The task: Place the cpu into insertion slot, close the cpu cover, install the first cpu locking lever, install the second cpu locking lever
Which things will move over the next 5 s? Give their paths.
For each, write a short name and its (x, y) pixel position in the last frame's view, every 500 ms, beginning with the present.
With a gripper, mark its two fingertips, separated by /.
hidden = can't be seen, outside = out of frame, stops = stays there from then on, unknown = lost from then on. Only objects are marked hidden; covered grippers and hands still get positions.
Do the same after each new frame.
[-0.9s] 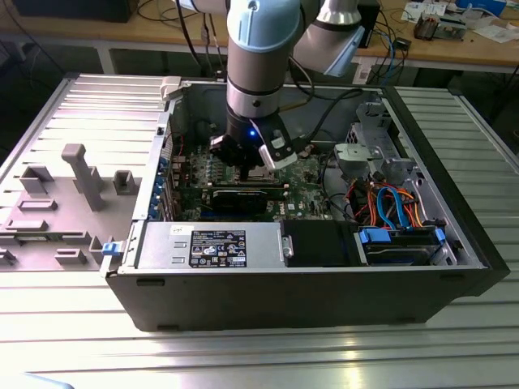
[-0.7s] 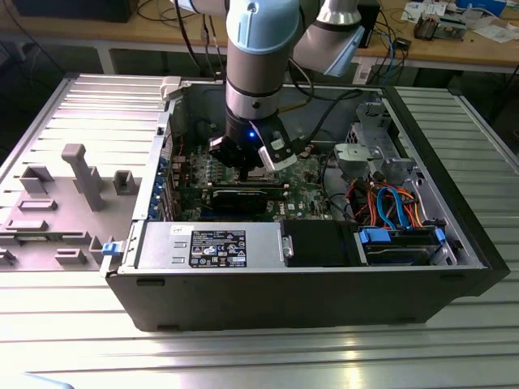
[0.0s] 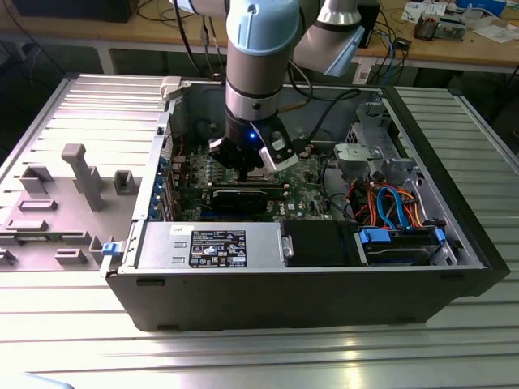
gripper: (243, 177)/(242, 177) (239, 177)/(239, 177) (236, 177)/(236, 177) (234, 178)/(234, 178) stops

